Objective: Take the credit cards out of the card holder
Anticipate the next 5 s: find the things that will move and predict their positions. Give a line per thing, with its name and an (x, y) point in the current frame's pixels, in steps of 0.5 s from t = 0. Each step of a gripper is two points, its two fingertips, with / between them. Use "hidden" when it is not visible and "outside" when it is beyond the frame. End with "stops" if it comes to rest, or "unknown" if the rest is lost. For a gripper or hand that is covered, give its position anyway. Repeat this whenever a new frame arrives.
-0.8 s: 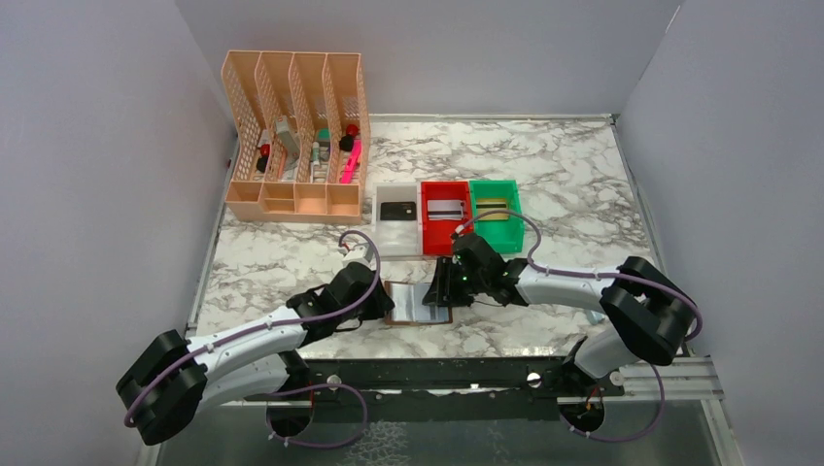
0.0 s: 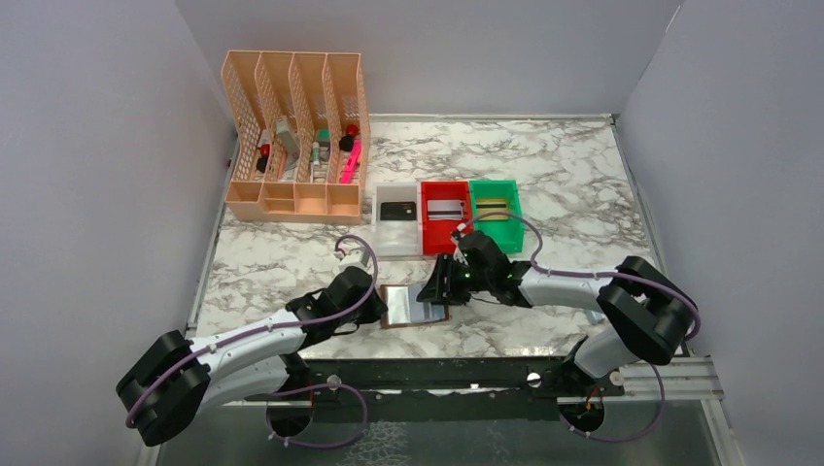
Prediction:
grey credit card: hidden hidden hidden hidden (413, 308) (420, 308) (425, 309) (428, 309) (428, 309) (443, 288) (465, 245)
robot's left gripper: (388, 308)/(388, 308) (395, 307)/(395, 307) (383, 297)/(393, 296) (399, 309)/(403, 309) (401, 309)/(404, 309) (400, 310)/(402, 310) (400, 310)/(401, 310) (402, 309)/(402, 309) (402, 309)/(403, 309) (399, 311)/(399, 311) (388, 298)/(400, 297)
robot's right gripper: (417, 300)/(427, 302) (396, 296)/(405, 298) (405, 299)/(415, 301) (412, 304)/(421, 306) (416, 308)/(418, 309) (427, 308)/(427, 308) (440, 308)/(441, 309) (433, 304)/(436, 306) (428, 309)/(429, 310) (443, 288)/(443, 288) (469, 251)/(469, 251)

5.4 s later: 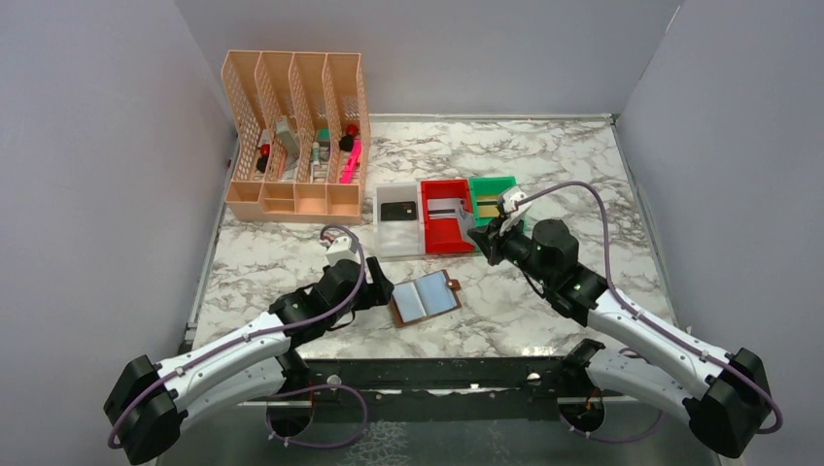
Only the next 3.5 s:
grey credit card: (465, 225) (448, 208) hidden hidden hidden (445, 209) stops
robot's left gripper: (365, 289)/(392, 285) (355, 290)/(387, 285) (351, 288)/(384, 283) (345, 289)/(378, 283) (345, 291)/(378, 285) (346, 289)/(381, 284) (344, 265)/(381, 259) (311, 231)/(353, 223)
robot's right gripper: (469, 230)/(469, 230) (457, 207)/(457, 207) (450, 213)/(450, 213) (444, 205)/(444, 204) (445, 209)/(448, 200) (449, 207)/(457, 195) (458, 219)/(484, 204) (484, 233)/(515, 221)

